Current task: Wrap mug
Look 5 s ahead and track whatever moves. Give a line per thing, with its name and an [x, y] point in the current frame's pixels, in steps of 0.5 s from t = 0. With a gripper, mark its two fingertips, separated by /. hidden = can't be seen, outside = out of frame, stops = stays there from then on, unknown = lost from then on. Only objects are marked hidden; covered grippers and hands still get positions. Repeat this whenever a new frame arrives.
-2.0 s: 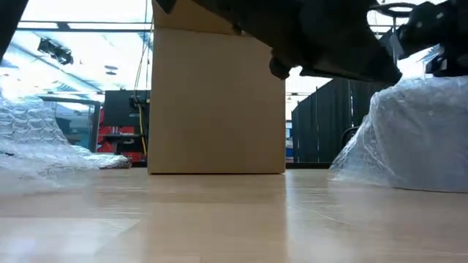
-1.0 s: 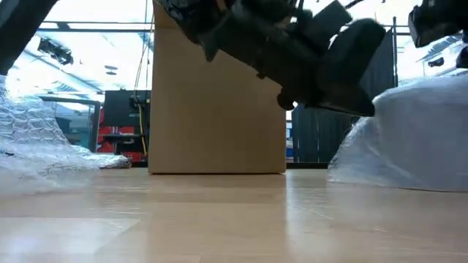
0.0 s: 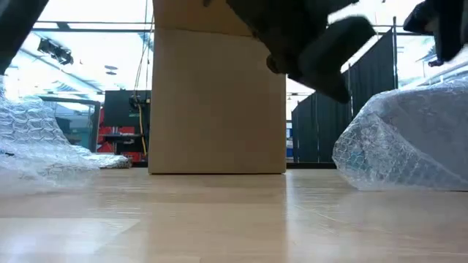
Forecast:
bubble-wrapped mug: [418, 137] [420, 135] [422, 134] [419, 134] [415, 134] [411, 134] [408, 135] [406, 136] [403, 136] [403, 124] [401, 108]
left gripper: [347, 100]/[342, 98] [352, 114]/[348, 112] [358, 128]/[353, 127] [371, 32]/[361, 36] [320, 62]/[314, 63] [338, 90]/[332, 91] [355, 116]/[347, 116] [371, 138]/[359, 136] [387, 160]/[371, 157] [354, 142]/[341, 140] [290, 97]/[283, 97]
right gripper: [448, 60]/[442, 58] [456, 81]/[449, 79] [464, 102]/[457, 100] [464, 87]/[462, 85] [453, 99]/[448, 96] [458, 126]/[426, 121] [462, 140]/[413, 133] [465, 135]/[413, 127] [467, 129]/[413, 122] [461, 129]/[414, 121] [451, 131]/[413, 121]

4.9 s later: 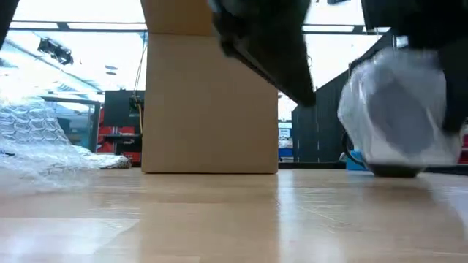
cardboard box: [211, 88] [211, 88] [211, 88] [211, 88] [231, 88] [282, 85] [283, 87] [287, 85] [270, 85] stops
left gripper: [312, 103]/[306, 103] [199, 71]/[193, 71] [159, 91]/[154, 91] [191, 164]/[185, 164] [200, 174]/[195, 174] [165, 171]/[160, 171] [110, 122]/[105, 121] [135, 71]/[131, 71] [142, 84]/[138, 85] [142, 92]/[138, 92] [147, 89]/[143, 89]
right gripper: [451, 131]/[413, 121] outside outside outside outside outside outside outside [292, 47]/[278, 47] [287, 30]/[272, 30] outside

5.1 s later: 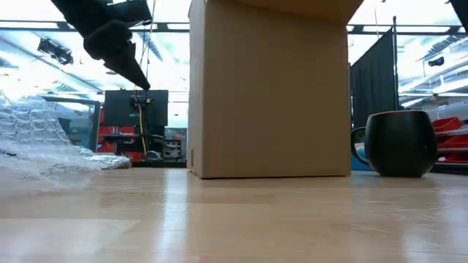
cardboard box: [270, 85] [263, 89] [270, 85] [270, 85] [270, 85] [259, 82] [246, 85] [246, 85] [250, 85] stops
left gripper: [148, 88]/[145, 88] [148, 88]/[145, 88] [149, 88]/[146, 89] [152, 88]/[148, 89] [154, 87]/[150, 88] [155, 87]/[151, 88] [155, 87]/[151, 88] [156, 86]/[152, 87] [160, 83]/[156, 84] [164, 80]/[160, 81] [163, 80]/[159, 82]
right gripper: outside [263, 62]/[247, 62] outside outside outside [271, 55]/[254, 55] [256, 85]/[240, 85] [256, 88]/[240, 88] [258, 91]/[239, 91] [259, 94]/[238, 94] [261, 95]/[234, 95]

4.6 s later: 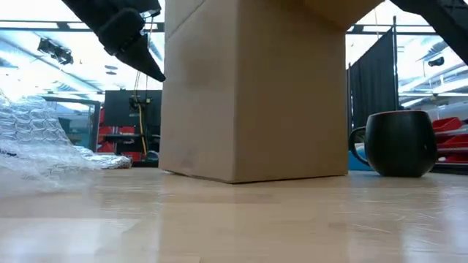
cardboard box: [254, 85] [253, 85] [252, 85] [251, 85] [252, 85] [254, 85] [258, 87] [255, 90] [249, 94] [245, 91] [243, 89]
left gripper: [165, 79]/[161, 80] [162, 81]/[159, 82] [160, 83]/[156, 84] [159, 83]/[156, 84] [167, 76]/[163, 77] [177, 62]/[173, 63] [152, 35]/[147, 36] [103, 13]/[99, 14] outside outside outside
right gripper: [260, 95]/[238, 95] [261, 95]/[233, 95] [263, 95]/[228, 95] outside outside outside outside [278, 56]/[240, 55] [271, 77]/[238, 73] outside outside

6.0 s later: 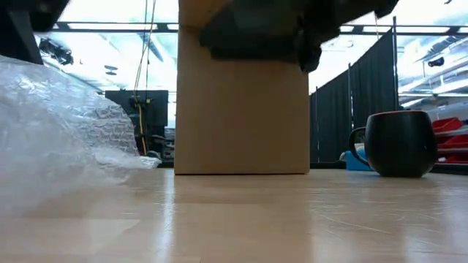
bubble wrap sheet: [53, 134] [79, 107] [106, 80] [213, 62] [374, 50] [391, 62] [373, 80] [356, 96] [346, 100] [335, 103] [322, 130]
left gripper: [42, 95]/[26, 95] outside outside outside outside outside outside [239, 59]/[231, 56] [239, 102]/[233, 100] [206, 125]/[203, 122] [144, 92]/[147, 89]
right gripper: [203, 38]/[214, 56] outside outside outside outside outside outside outside outside [463, 120]/[459, 116] [450, 189]/[439, 185]

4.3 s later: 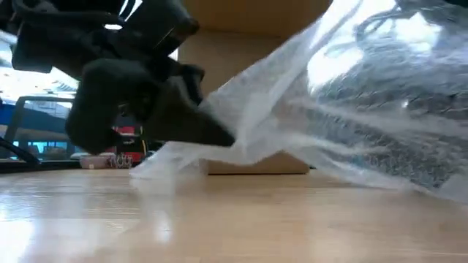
bubble wrap sheet: [340, 106] [328, 100] [313, 193] [308, 183] [305, 158] [275, 178] [260, 187] [255, 188] [251, 189] stops
left gripper: [233, 141]/[226, 139] [167, 100]/[168, 97] [150, 93]/[152, 89] [230, 109]/[231, 103] [130, 156]/[136, 151] [37, 131]/[39, 127] [37, 134]/[40, 130] [100, 156]/[106, 152] [162, 178]/[173, 174] [185, 187]/[197, 184] [187, 189]/[198, 185]
right gripper: [467, 84]/[467, 80] [456, 173]/[447, 169] [436, 185]/[425, 181] [412, 179]/[401, 175] [422, 177]/[409, 174] [423, 180]/[409, 177] [415, 160]/[405, 157] [402, 125]/[398, 121] [389, 89]/[392, 86] [382, 103]/[389, 100] [376, 134]/[387, 131]

